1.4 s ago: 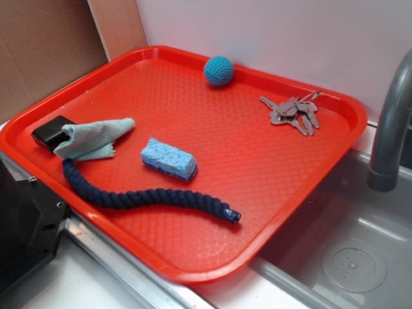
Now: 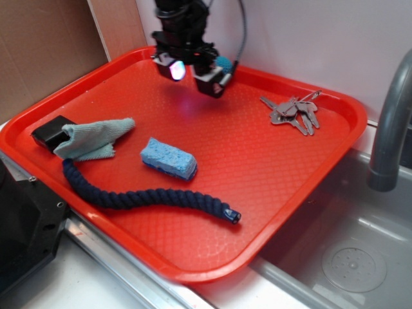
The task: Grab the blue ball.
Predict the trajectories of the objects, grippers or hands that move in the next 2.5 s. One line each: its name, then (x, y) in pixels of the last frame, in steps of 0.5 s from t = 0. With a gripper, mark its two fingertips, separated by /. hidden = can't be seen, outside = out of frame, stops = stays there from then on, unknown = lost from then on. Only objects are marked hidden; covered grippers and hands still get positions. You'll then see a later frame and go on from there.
blue ball: (218, 71) (218, 71) (218, 71) (216, 70) (161, 38) (106, 6)
robot's right gripper: (179, 74)/(212, 86) (204, 80)/(235, 93) (206, 74)/(236, 87) (207, 74)/(226, 82) (153, 47)/(169, 52) (86, 13)/(97, 15)

